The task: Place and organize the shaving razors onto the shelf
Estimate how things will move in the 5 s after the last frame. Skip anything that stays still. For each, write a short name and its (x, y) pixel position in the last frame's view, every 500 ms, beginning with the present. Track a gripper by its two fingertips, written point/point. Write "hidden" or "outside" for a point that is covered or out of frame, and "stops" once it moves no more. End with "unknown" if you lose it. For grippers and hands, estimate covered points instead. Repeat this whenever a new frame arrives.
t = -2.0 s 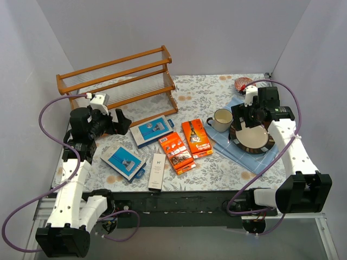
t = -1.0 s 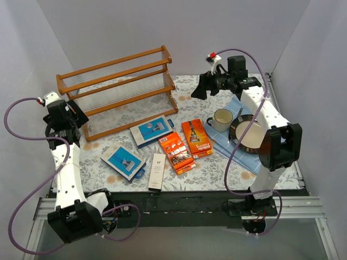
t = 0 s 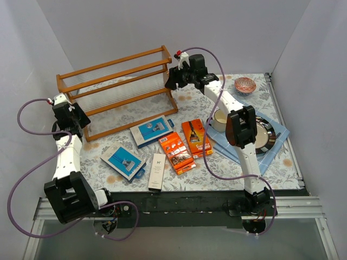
wooden tiered shelf: (118, 91) (132, 87) (145, 83) (148, 82) stops
robot's left gripper: (75, 123)/(84, 118) (94, 118)/(101, 114) (104, 107)/(115, 103) (99, 101)/(115, 94) (112, 130)/(127, 123) (126, 140)/(134, 134) (131, 143)/(140, 138) (139, 145)/(146, 140) (139, 145)/(146, 140) (140, 149)/(147, 142) (145, 151)/(151, 138)
robot's right gripper: (166, 85)/(174, 81) (181, 80)/(183, 79) (195, 84)/(198, 83) (196, 90)/(206, 86) (192, 117)/(201, 109) (175, 125)/(179, 121) (170, 121)/(175, 119) (171, 123)/(175, 121) (170, 129)/(177, 127) (168, 130)/(171, 130) (169, 131)/(170, 131)

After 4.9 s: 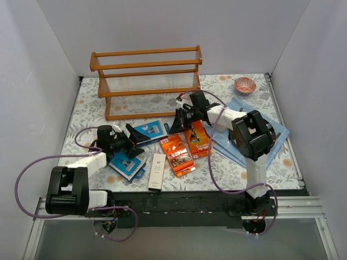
blue razor box: (151, 133) (150, 133) (150, 133) (150, 135) (152, 132) (158, 127) (165, 121) (173, 116) (174, 114) (176, 111) (178, 107)
orange razor pack: (177, 154) (177, 154) (177, 154) (180, 159) stops
robot's left gripper: (144, 150)/(150, 138) (147, 149)/(154, 136) (146, 150)/(152, 137) (143, 149)/(149, 134) (149, 145)/(154, 130) (153, 135)/(156, 124) (159, 126)/(161, 122) (170, 116)/(173, 108) (165, 123)/(170, 109) (166, 117)/(167, 115) (170, 111)/(172, 108)
robot's right gripper: (169, 133)/(170, 133) (168, 123)/(172, 124) (166, 126)/(170, 127) (165, 132)/(165, 132) (166, 127)/(166, 127) (169, 140)/(169, 140) (173, 138)/(173, 138) (180, 132)/(180, 132) (184, 123)/(184, 123) (187, 122)/(187, 122) (187, 120)/(188, 121)

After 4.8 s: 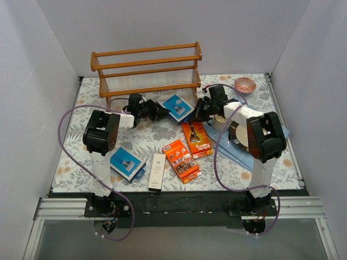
blue razor box: (177, 108) (178, 107) (179, 106) (183, 103) (183, 101) (184, 98) (184, 97) (184, 97) (183, 95) stops
robot's left gripper: (169, 113)/(170, 111) (171, 112)/(174, 104) (169, 111)/(169, 111) (173, 107)/(173, 106) (173, 103)/(173, 102) (171, 108)/(171, 106) (162, 119)/(162, 119) (156, 125)/(156, 125) (153, 127)/(153, 127) (135, 129)/(144, 126) (103, 149)/(114, 136)
robot's right gripper: (188, 121)/(188, 121) (187, 120)/(188, 121) (186, 120)/(188, 121) (186, 120)/(188, 121) (183, 114)/(184, 114) (177, 109)/(179, 110) (190, 109)/(190, 109) (194, 112)/(194, 112) (194, 107)/(194, 107) (197, 109)/(200, 105) (164, 132)/(167, 124)

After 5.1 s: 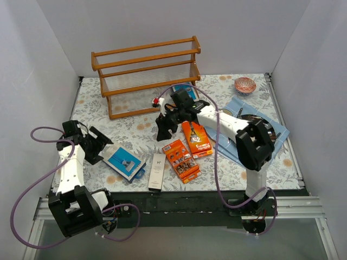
blue razor box: (124, 162) (128, 161) (137, 143) (137, 141) (137, 140) (137, 140) (137, 139) (138, 134) stops
robot's left gripper: (103, 157)/(112, 143) (118, 169)/(123, 156) (124, 142)/(129, 129) (131, 164)/(135, 153) (134, 162)/(137, 155) (133, 162)/(136, 156) (138, 162)/(140, 157) (137, 154)/(138, 153) (139, 151)/(139, 150) (140, 151)/(140, 150) (135, 157)/(139, 146)
robot's right gripper: (157, 140)/(160, 132) (138, 154)/(142, 149) (145, 149)/(150, 146) (147, 150)/(153, 145) (149, 150)/(155, 146) (150, 148)/(156, 145) (148, 149)/(155, 146) (146, 149)/(154, 146) (146, 141)/(154, 144) (145, 142)/(153, 148) (146, 140)/(149, 142)

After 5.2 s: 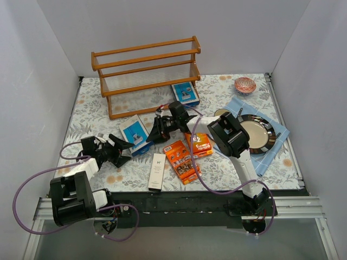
blue razor box: (136, 134) (136, 133) (137, 128) (134, 114) (128, 112) (124, 107) (124, 107) (124, 107) (124, 107) stops
robot's left gripper: (131, 157)/(134, 145) (136, 155)/(137, 146) (135, 147)/(136, 144) (129, 131)/(130, 128) (120, 128)/(121, 125) (117, 123)/(119, 118) (111, 126)/(114, 118) (130, 130)/(130, 130) (128, 121)/(128, 120) (127, 118)/(127, 117) (127, 114)/(127, 113)
robot's right gripper: (147, 141)/(150, 143) (147, 139)/(150, 142) (148, 140)/(153, 143) (158, 127)/(164, 130) (164, 127)/(170, 130) (165, 125)/(171, 129) (165, 125)/(172, 129) (169, 124)/(174, 127) (171, 125)/(177, 128) stops

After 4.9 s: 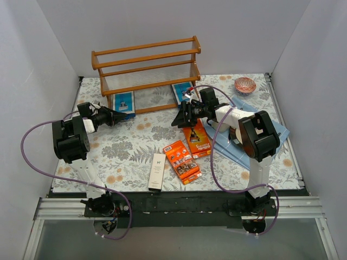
orange razor pack: (182, 161) (182, 161) (182, 161) (182, 161) (182, 161) (182, 161) (182, 162) (180, 159) (176, 155) (168, 142) (167, 140)
robot's left gripper: (126, 115)/(126, 114) (127, 116)/(127, 115) (124, 127)/(125, 122) (137, 152)/(142, 143) (138, 151)/(143, 143) (132, 146)/(137, 138) (131, 144)/(136, 136) (131, 143)/(135, 135) (139, 147)/(142, 135) (148, 148)/(151, 133) (158, 155)/(162, 141)
robot's right gripper: (172, 124)/(178, 126) (172, 125)/(179, 127) (175, 127)/(182, 127) (186, 147)/(194, 139) (196, 166)/(203, 158) (195, 173)/(202, 167) (194, 175)/(200, 171) (198, 176)/(199, 175) (191, 165)/(191, 165) (178, 147)/(178, 147) (178, 146)/(178, 146)

